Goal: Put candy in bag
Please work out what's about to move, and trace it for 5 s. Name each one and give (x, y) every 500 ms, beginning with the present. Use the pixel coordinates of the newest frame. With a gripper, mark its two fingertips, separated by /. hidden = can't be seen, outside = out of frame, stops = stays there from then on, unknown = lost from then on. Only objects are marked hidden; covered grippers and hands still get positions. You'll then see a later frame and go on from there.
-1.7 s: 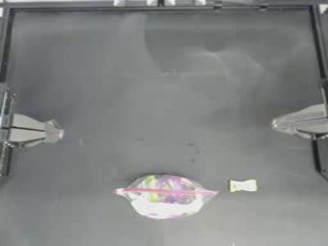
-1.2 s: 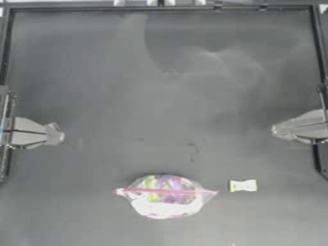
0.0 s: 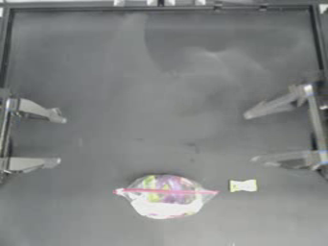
left gripper: (66, 121)/(60, 161) (67, 124)/(61, 162) (67, 125)/(62, 163) (67, 126)/(62, 163) (68, 126)/(63, 163) (68, 127)/(63, 164) (68, 128)/(63, 164) (68, 129)/(63, 165) (68, 129)/(63, 165) (66, 129)/(61, 165) (65, 129)/(60, 164)
right gripper: (244, 117)/(251, 160) (214, 132)/(218, 174) (186, 147)/(187, 188) (165, 159)/(164, 200) (147, 168)/(146, 207) (134, 172)/(134, 211) (125, 175)/(125, 211) (122, 178)/(124, 209) (120, 181)/(122, 206) (120, 183)/(122, 203) (120, 185)/(121, 201)

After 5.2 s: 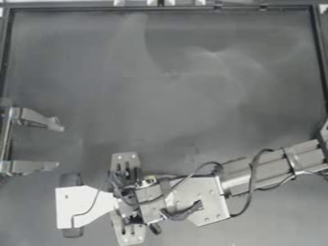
left gripper: (64, 129)/(59, 164) (64, 129)/(59, 164) (63, 129)/(58, 164) (63, 128)/(58, 164) (63, 128)/(58, 164) (63, 128)/(58, 164) (64, 129)/(60, 164) (70, 133)/(65, 167) (87, 143)/(80, 178) (104, 154)/(96, 189) (116, 162)/(107, 198)
right gripper: (119, 186)/(121, 199) (119, 188)/(120, 197) (119, 189)/(120, 196) (119, 190)/(119, 194) (119, 190)/(119, 194) (119, 190)/(119, 194) (121, 189)/(121, 193) (124, 188)/(125, 192) (131, 188)/(131, 192) (138, 187)/(138, 191) (141, 187)/(141, 191)

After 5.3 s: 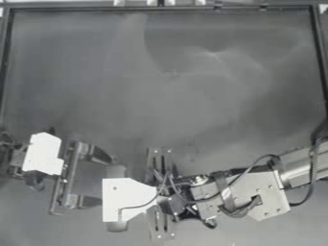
left gripper: (122, 167)/(113, 203) (128, 169)/(120, 204) (128, 169)/(121, 205) (130, 171)/(124, 205) (133, 172)/(128, 203) (136, 174)/(131, 201) (136, 177)/(133, 198) (136, 180)/(133, 195) (136, 182)/(134, 193) (136, 185)/(135, 189) (136, 186)/(135, 189)

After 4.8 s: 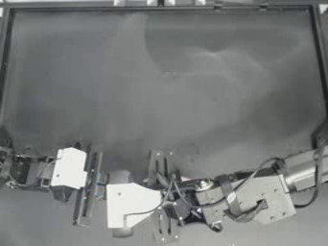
clear zip bag of candies with pink seal: hidden (170, 197) (170, 197) (170, 197) (171, 197) (172, 196) (172, 196) (173, 197) (174, 197) (177, 196) (180, 191)
left gripper: (136, 186)/(135, 189) (135, 186)/(135, 189) (134, 185)/(134, 188) (134, 185)/(134, 188) (134, 185)/(134, 188) (134, 185)/(134, 188) (134, 185)/(134, 188) (134, 185)/(134, 189) (134, 185)/(134, 189) (134, 184)/(134, 188) (134, 179)/(134, 182)
right gripper: (145, 188)/(145, 193) (147, 188)/(147, 192) (155, 185)/(155, 190) (169, 184)/(169, 188) (185, 184)/(185, 188) (201, 185)/(200, 189) (214, 188)/(214, 192) (223, 193)/(223, 197) (229, 196)/(228, 200) (231, 193)/(230, 197) (229, 184)/(229, 188)

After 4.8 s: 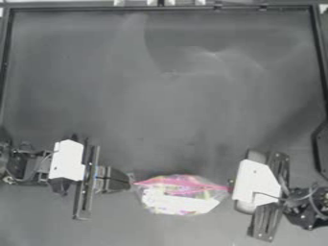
clear zip bag of candies with pink seal: (180, 194) (181, 183) (178, 161) (175, 143) (174, 141) stops
left gripper: (134, 181)/(134, 185) (134, 173)/(134, 177) (132, 151)/(132, 154) (130, 133)/(130, 136) (132, 131)/(132, 134) (134, 129)/(134, 133) (140, 130)/(140, 133) (146, 131)/(147, 134) (149, 132)/(150, 136) (152, 134)/(152, 137) (153, 134)/(153, 138)
right gripper: (229, 187)/(229, 192) (229, 176)/(229, 180) (224, 151)/(224, 156) (221, 132)/(221, 136) (215, 133)/(214, 137) (208, 135)/(208, 139) (204, 136)/(203, 140) (201, 137)/(200, 142) (200, 139)/(200, 143) (200, 139)/(199, 143) (201, 137)/(200, 146)

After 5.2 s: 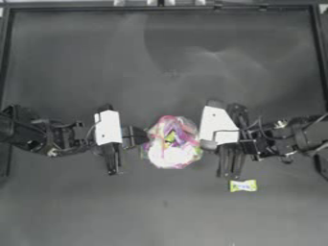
green and white wrapped candy: (243, 185) (243, 185) (243, 185) (243, 185) (243, 185) (243, 185) (243, 185) (243, 185) (243, 184) hidden (222, 163)
right gripper: (201, 135)/(200, 148) (213, 121)/(207, 155) (224, 127)/(218, 161) (232, 146)/(228, 179) (239, 165)/(238, 197) (239, 169)/(237, 199) (238, 172)/(237, 198) (239, 178)/(238, 192) (239, 179)/(238, 189) (234, 172)/(233, 182) (220, 158)/(219, 168)

